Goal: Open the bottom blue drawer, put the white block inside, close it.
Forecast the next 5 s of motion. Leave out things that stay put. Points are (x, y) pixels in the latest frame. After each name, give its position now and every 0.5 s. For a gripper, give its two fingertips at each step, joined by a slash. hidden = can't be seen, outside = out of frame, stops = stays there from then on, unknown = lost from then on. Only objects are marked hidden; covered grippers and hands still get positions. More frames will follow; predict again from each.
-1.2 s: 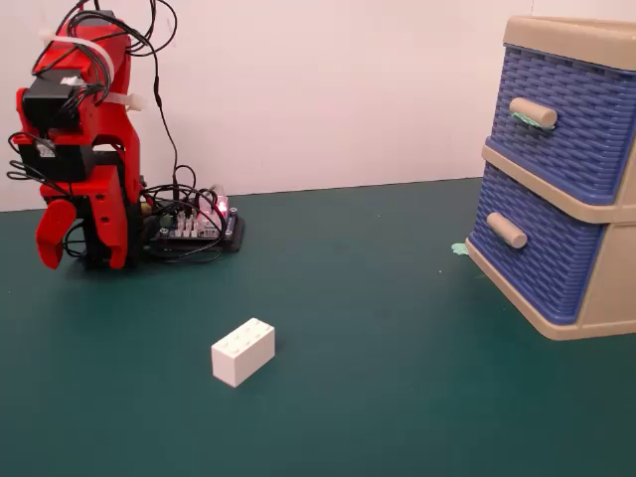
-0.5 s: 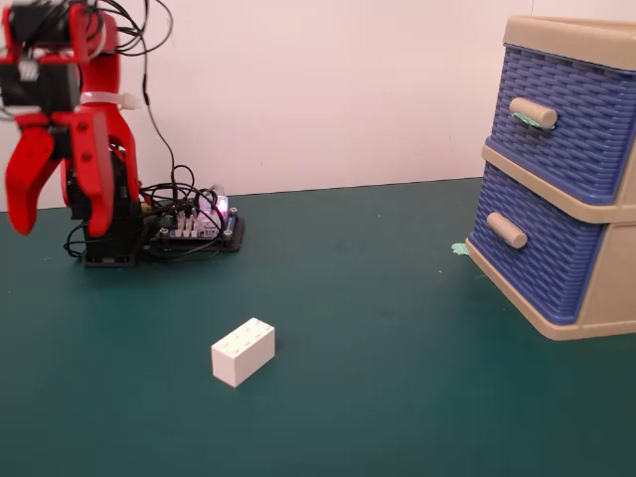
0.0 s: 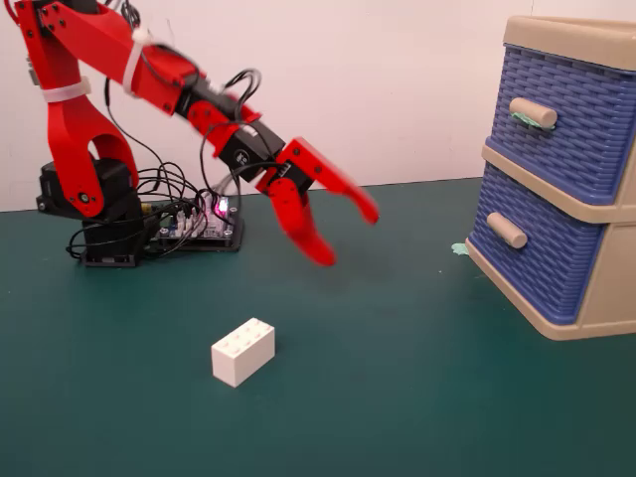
white block: (243, 352) (243, 352) (243, 352) (243, 352) (243, 352) (243, 352) (243, 352) (243, 352) (240, 350) (283, 218) hidden
bottom blue drawer: (580, 236) (580, 236) (580, 236) (560, 236) (521, 238) (499, 241) stops
gripper: (346, 248)/(371, 216) (450, 243)/(447, 205) (490, 226)/(488, 192) (498, 216)/(499, 207) (457, 213)/(459, 205) (414, 234)/(420, 217) (300, 182)/(337, 150) (251, 318)/(292, 328) (255, 354)/(283, 363) (276, 305)/(292, 306) (473, 104)/(484, 91)

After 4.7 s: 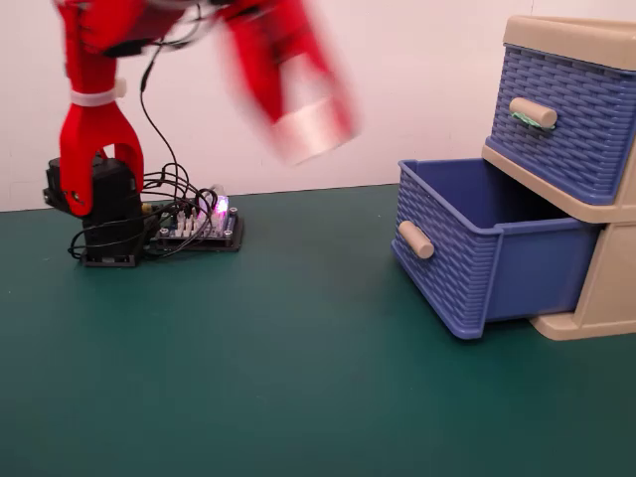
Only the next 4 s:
bottom blue drawer: (499, 241) (499, 241) (499, 241) (512, 240) (555, 236) (571, 236) (580, 236) stops
gripper: (339, 169)/(357, 161) (481, 115)/(492, 103) (444, 128)/(477, 93) (394, 226)/(430, 207) (462, 225)/(487, 198) (492, 213)/(512, 182) (95, 259)/(162, 253) (59, 281)/(106, 278) (67, 280)/(111, 276)

